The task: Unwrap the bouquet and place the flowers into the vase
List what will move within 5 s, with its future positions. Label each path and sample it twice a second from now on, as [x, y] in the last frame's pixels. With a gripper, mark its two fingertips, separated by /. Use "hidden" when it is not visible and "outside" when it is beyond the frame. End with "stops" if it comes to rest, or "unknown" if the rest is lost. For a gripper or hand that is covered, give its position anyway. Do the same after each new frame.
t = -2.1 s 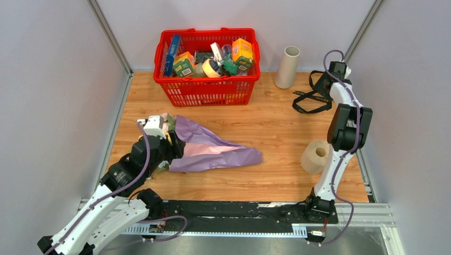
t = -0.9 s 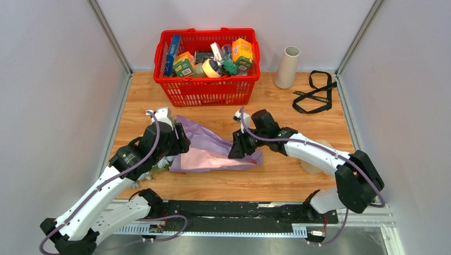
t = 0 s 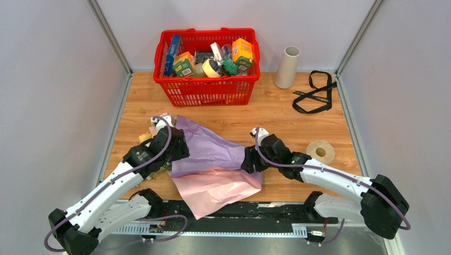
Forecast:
purple and pink wrapping paper: [214, 166] [214, 166] [215, 166] [216, 157] [217, 149] [217, 149] [217, 150] [218, 150] [217, 151] [216, 145] [216, 144]
yellow rose stem: [185, 147] [185, 147] [185, 147] [184, 141] [183, 136] stops
robot's left gripper: [174, 151]/[187, 148] [172, 148]/[183, 143] [174, 148]/[184, 144] [173, 144]/[181, 142] [167, 137]/[176, 134] [169, 141]/[178, 138] [178, 155]/[187, 152] [186, 166]/[194, 162] [186, 167]/[193, 164] [183, 167]/[192, 163] [177, 163]/[185, 158]
robot's right gripper: [241, 167]/[250, 163] [220, 144]/[230, 136] [217, 142]/[221, 139] [218, 128]/[218, 128] [217, 122]/[220, 121] [216, 134]/[226, 124] [220, 155]/[228, 140] [225, 147]/[226, 146] [225, 132]/[225, 132] [227, 116]/[227, 116] [230, 112]/[233, 111]

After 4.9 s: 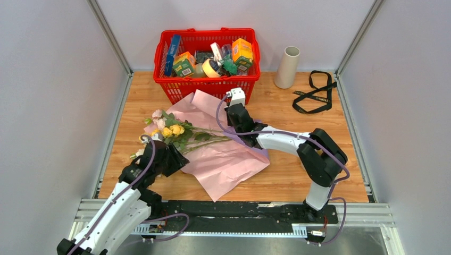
pale pink rose stem: [180, 126] [180, 126] [180, 126] [180, 126] [180, 129] [181, 132] [182, 136] stops
yellow rose stem: [183, 136] [183, 136] [183, 136] [183, 136] [183, 140] [184, 143] [185, 147] stops
robot's left gripper: [179, 166]/[188, 161] [165, 142]/[175, 136] [177, 132]/[187, 128] [167, 127]/[176, 121] [162, 132]/[172, 126] [166, 139]/[175, 133] [174, 136]/[183, 131] [188, 126]/[196, 122] [184, 124]/[192, 120] [177, 134]/[186, 130] [174, 134]/[183, 130]
robot's right gripper: [230, 112]/[231, 112] [221, 113]/[237, 108] [200, 164]/[213, 148] [191, 189]/[199, 171] [192, 182]/[192, 182] [190, 190]/[190, 190] [190, 194]/[195, 181] [214, 128]/[219, 125] [220, 118]/[221, 117] [226, 118]/[227, 119] [230, 122]/[231, 122]

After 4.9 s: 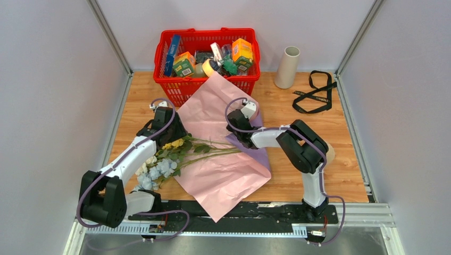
robot's left gripper: [176, 135]/[185, 131] [172, 135]/[181, 131] [168, 134]/[178, 131] [174, 143]/[183, 140] [174, 143]/[184, 140] [177, 139]/[187, 136] [165, 138]/[177, 135] [161, 139]/[174, 136] [160, 140]/[173, 137] [160, 140]/[173, 137] [156, 139]/[170, 136]
robot's right gripper: [230, 121]/[231, 121] [230, 121]/[231, 121] [225, 105]/[226, 105] [233, 114]/[234, 115] [231, 111]/[237, 112] [215, 123]/[234, 116] [226, 142]/[243, 131] [252, 137]/[270, 130] [277, 134]/[297, 135] [266, 124]/[287, 126] [218, 129]/[224, 128]

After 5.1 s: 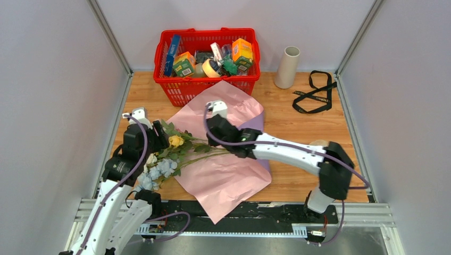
robot's left gripper: [153, 139]/[167, 135] [146, 139]/[160, 134] [147, 139]/[160, 134] [147, 139]/[160, 134] [147, 139]/[161, 134] [147, 139]/[161, 134] [147, 139]/[161, 134] [147, 139]/[161, 134] [160, 138]/[172, 135] [179, 133]/[190, 130] [187, 131]/[198, 128]
robot's right gripper: [208, 135]/[212, 134] [227, 136]/[227, 136] [264, 136]/[264, 136] [275, 133]/[275, 133] [251, 131]/[251, 131] [248, 131]/[248, 131] [266, 127]/[266, 127] [279, 132]/[279, 132] [262, 126]/[271, 125] [255, 126]/[272, 124] [256, 124]/[275, 122]

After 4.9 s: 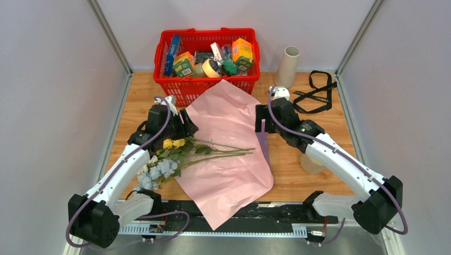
robot's left gripper: [187, 131]/[197, 128] [187, 132]/[198, 129] [185, 134]/[196, 131] [198, 133]/[209, 131] [209, 136]/[219, 135] [206, 133]/[216, 132] [205, 133]/[215, 131] [203, 134]/[213, 133] [203, 136]/[213, 134] [195, 112]/[209, 110] [167, 132]/[182, 131]
robot's right gripper: [256, 123]/[275, 122] [239, 140]/[258, 135] [257, 136]/[257, 136] [284, 138]/[284, 138] [289, 139]/[289, 139] [297, 138]/[297, 138] [303, 141]/[308, 143] [290, 119]/[297, 122] [292, 147]/[297, 149] [292, 151]/[297, 154] [290, 144]/[298, 146]

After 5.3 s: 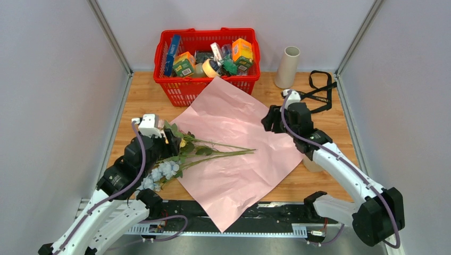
pale pink rose stem: [183, 136] [183, 136] [183, 136] [183, 136] [180, 126] [179, 118] [195, 105] [212, 92] [220, 85] stops
robot's left gripper: [166, 138]/[180, 138] [154, 139]/[169, 137] [144, 139]/[159, 136] [145, 140]/[159, 137] [144, 140]/[158, 137] [151, 140]/[165, 138] [203, 141]/[211, 146] [217, 142]/[220, 145] [216, 146]/[216, 146] [212, 147]/[212, 147] [207, 144]/[213, 149]
robot's right gripper: [262, 121]/[272, 120] [215, 127]/[222, 121] [201, 140]/[206, 133] [200, 143]/[202, 140] [195, 138]/[195, 138] [194, 126]/[195, 126] [205, 114]/[206, 113] [212, 114]/[213, 114] [212, 120]/[216, 118] [210, 114]/[218, 110] [213, 113]/[213, 113]

